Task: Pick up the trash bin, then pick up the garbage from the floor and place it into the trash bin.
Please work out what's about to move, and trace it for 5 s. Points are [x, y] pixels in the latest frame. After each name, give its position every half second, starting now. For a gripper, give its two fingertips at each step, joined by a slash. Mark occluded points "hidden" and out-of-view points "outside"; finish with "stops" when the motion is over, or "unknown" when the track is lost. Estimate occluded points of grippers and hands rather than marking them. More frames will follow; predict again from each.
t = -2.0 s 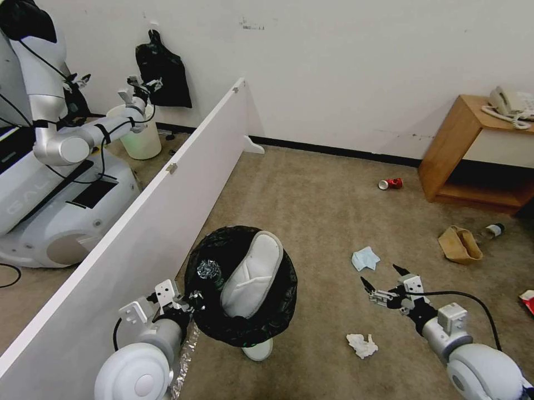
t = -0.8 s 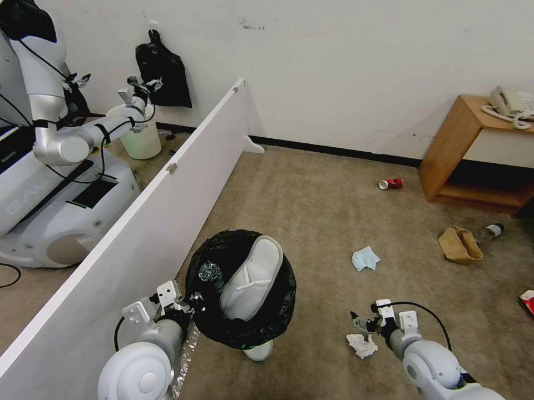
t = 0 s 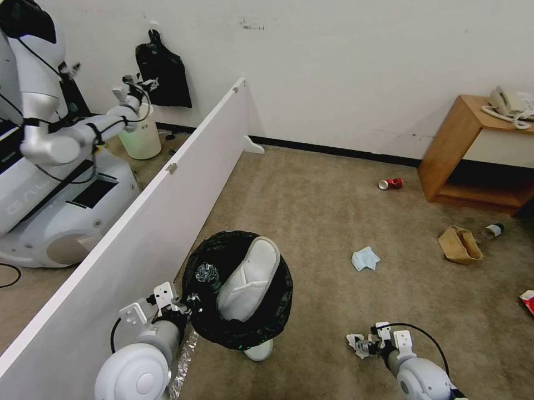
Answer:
trash bin with black liner: [238, 290] [235, 290] [234, 289] [233, 289] [233, 288] [233, 288] [234, 288] [237, 290] [245, 297] [256, 302] [268, 305]
crumpled white tissue: [362, 345] [359, 346] [355, 348] [356, 350] [358, 351] [361, 349] [366, 333] [376, 295] [382, 248] [364, 231] [335, 231]
white fabric slipper: [249, 280] [246, 280] [244, 280] [244, 279] [244, 279] [245, 278] [246, 278] [249, 281] [256, 289] [267, 294] [278, 298]
clear plastic bottle: [209, 277] [207, 277] [204, 277] [204, 277] [204, 276] [205, 276] [206, 276] [209, 277] [218, 282] [229, 285] [240, 286]
robot's left gripper: [198, 291]/[198, 291] [196, 291]/[196, 291] [194, 291]/[194, 291] [192, 290]/[192, 289] [193, 289]/[193, 289] [194, 288]/[194, 288] [194, 288]/[194, 288] [196, 289]/[197, 289] [205, 294]/[205, 294] [218, 298]/[219, 298] [231, 300]/[231, 300]
robot's right gripper: [386, 333]/[356, 336] [379, 338]/[349, 341] [373, 342]/[343, 344] [367, 342]/[341, 344] [362, 343]/[350, 344] [360, 345]/[359, 345] [365, 327]/[364, 327] [375, 289]/[375, 289] [381, 232]/[381, 232] [369, 195]/[368, 195] [333, 194]/[333, 194]

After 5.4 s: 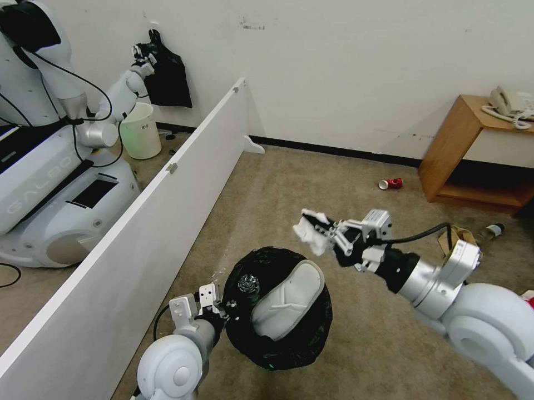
trash bin with black liner: [278, 308] [283, 304] [283, 303] [281, 302] [279, 302] [277, 302] [272, 305] [263, 306] [237, 304] [228, 302] [229, 301]
crumpled white tissue: [312, 231] [293, 255] [284, 272] [273, 285] [262, 302] [256, 310] [250, 314] [241, 317] [217, 315] [208, 314] [210, 313]
white fabric slipper: [288, 301] [292, 296] [292, 295] [290, 294] [289, 293] [287, 294] [283, 296] [275, 298] [250, 294] [241, 292] [242, 291]
clear plastic bottle: [249, 288] [254, 284] [254, 283] [252, 283] [250, 283] [248, 283] [243, 287] [234, 290] [209, 290] [200, 289] [201, 288]
robot's left gripper: [237, 299]/[237, 299] [243, 295]/[243, 295] [243, 295]/[243, 295] [240, 296]/[240, 296] [239, 296]/[240, 296] [237, 296]/[238, 296] [231, 297]/[232, 297] [224, 302]/[225, 302] [198, 304]/[198, 304] [185, 303]/[186, 303] [188, 302]/[188, 301]
robot's right gripper: [306, 217]/[306, 217] [287, 243]/[287, 243] [278, 260]/[278, 260] [277, 260]/[270, 269] [280, 260]/[269, 274] [280, 260]/[268, 275] [300, 230]/[276, 258] [340, 205]/[309, 230] [354, 212]/[322, 237] [362, 224]/[329, 249] [366, 224]/[331, 249]

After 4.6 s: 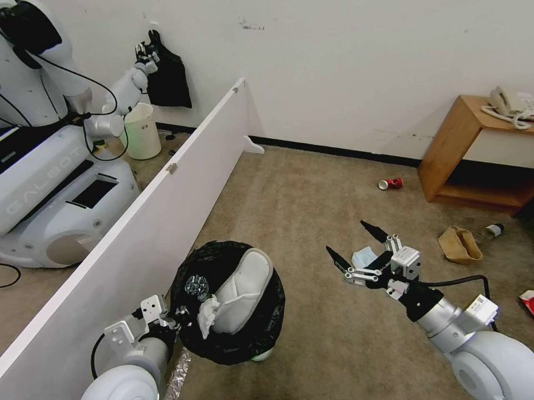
trash bin with black liner: [228, 302] [229, 301] [229, 301] [229, 301] [229, 301] [228, 301] [228, 301] [227, 301] [220, 299] [210, 302] [209, 303]
crumpled white tissue: [208, 314] [210, 312] [210, 312] [210, 312] [209, 312] [209, 312] [208, 312] [207, 312] [201, 312] [191, 313] [189, 316]
white slipper with flat sole: [258, 325] [258, 325] [259, 325] [268, 324] [274, 324] [277, 324] [283, 323] stops
white fabric slipper: [241, 292] [243, 291] [243, 291] [242, 291] [242, 291] [241, 291] [240, 290] [239, 291] [234, 289] [224, 292] [223, 295]
clear plastic bottle: [199, 289] [201, 288] [201, 288] [201, 288] [200, 288] [200, 288] [199, 288] [198, 288] [193, 287] [183, 290] [181, 292]
robot's left gripper: [186, 302]/[186, 302] [188, 301]/[188, 301] [189, 301]/[189, 301] [189, 301]/[189, 301] [187, 301]/[187, 301] [188, 301]/[188, 301] [187, 301]/[187, 301] [186, 302]/[186, 302] [179, 300]/[179, 300] [167, 300]/[167, 300] [165, 302]/[165, 302]
robot's right gripper: [364, 224]/[330, 249] [366, 224]/[332, 249] [366, 224]/[332, 250] [366, 226]/[331, 252] [365, 227]/[330, 252] [362, 228]/[329, 253] [359, 230]/[326, 254] [357, 235]/[325, 254] [348, 240]/[318, 255] [339, 261]/[311, 276] [332, 276]/[305, 292]

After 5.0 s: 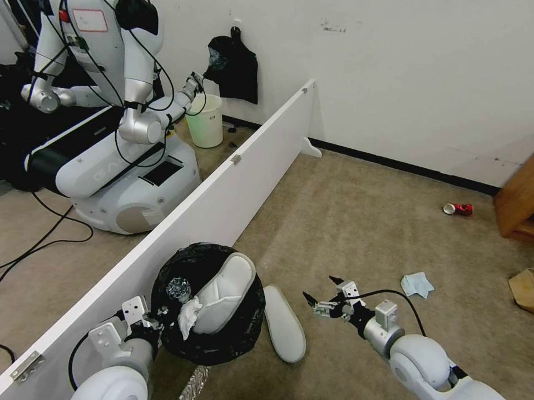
robot's right gripper: [332, 276]/[305, 292] [322, 287]/[296, 302] [313, 294]/[287, 302] [309, 307]/[282, 312] [311, 314]/[285, 317] [302, 319]/[276, 321] [289, 322]/[263, 324] [294, 322]/[269, 325] [284, 322]/[271, 324] [278, 322]/[277, 322] [287, 318]/[286, 318]

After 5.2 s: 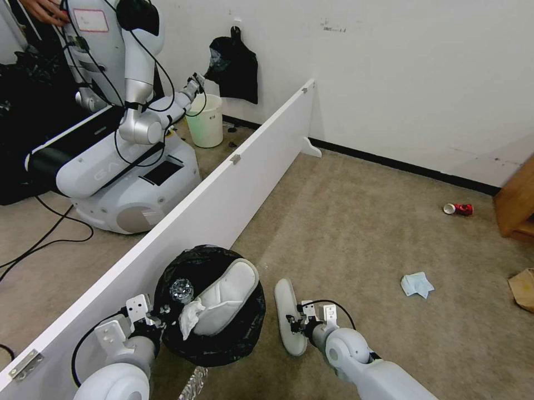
trash bin with black liner: [210, 305] [213, 304] [216, 303] [221, 302] [230, 304] [242, 306] [257, 307] [273, 308] [291, 308] [297, 304] [300, 304]
crumpled white tissue: [191, 316] [194, 316] [197, 315] [202, 314] [211, 314] [221, 313] [235, 312] [250, 312] [267, 310] [272, 307] [275, 306]
white slipper with flat sole: [290, 317] [300, 307] [310, 297] [323, 279] [346, 247] [365, 200] [360, 174] [351, 154] [328, 165] [306, 191] [295, 208]
white fabric slipper: [224, 298] [227, 297] [230, 296] [235, 296] [244, 298] [255, 302] [270, 302] [287, 303] [305, 302] [311, 299] [315, 299]
clear plastic bottle: [184, 293] [187, 293] [190, 292] [195, 291] [205, 291] [218, 289] [232, 287] [246, 286] [263, 283] [268, 279] [271, 279]
robot's left gripper: [167, 300]/[167, 300] [170, 299]/[170, 299] [174, 299]/[174, 299] [178, 299]/[178, 298] [181, 297]/[181, 297] [186, 297]/[186, 297] [200, 294]/[201, 294] [219, 290]/[219, 290] [245, 290]/[245, 290] [254, 285]/[254, 284] [258, 284]/[258, 284]
robot's right gripper: [289, 316]/[288, 316] [294, 307]/[293, 307] [309, 295]/[308, 295] [319, 281]/[318, 281] [331, 268]/[330, 268] [339, 258]/[338, 258] [362, 209]/[362, 209] [368, 171]/[367, 171] [339, 178]/[338, 178] [319, 201]/[318, 202] [302, 225]/[301, 226]

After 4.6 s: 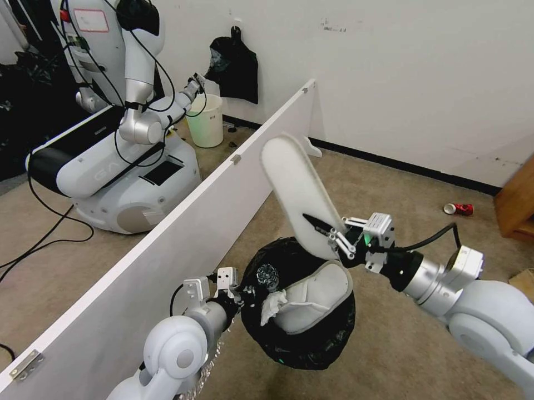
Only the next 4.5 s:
trash bin with black liner: [298, 303] [300, 304] [300, 304] [300, 302] [295, 301] [300, 301] [304, 304] [301, 301] [297, 297] [294, 293]
white slipper with flat sole: [302, 197] [293, 211] [288, 217] [284, 224] [282, 223] [278, 225] [277, 232] [278, 237] [279, 240] [280, 244]
white fabric slipper: [312, 298] [315, 299] [315, 299] [313, 297] [308, 296] [312, 296] [316, 297] [312, 294] [309, 291] [305, 287]
robot's right gripper: [314, 208]/[314, 208] [300, 227]/[299, 228] [296, 235]/[295, 236] [292, 241]/[291, 242] [290, 241]/[290, 242] [288, 242]/[287, 243] [287, 248]/[286, 249] [286, 253]/[285, 254] [287, 257]/[286, 257] [287, 258]/[286, 259]

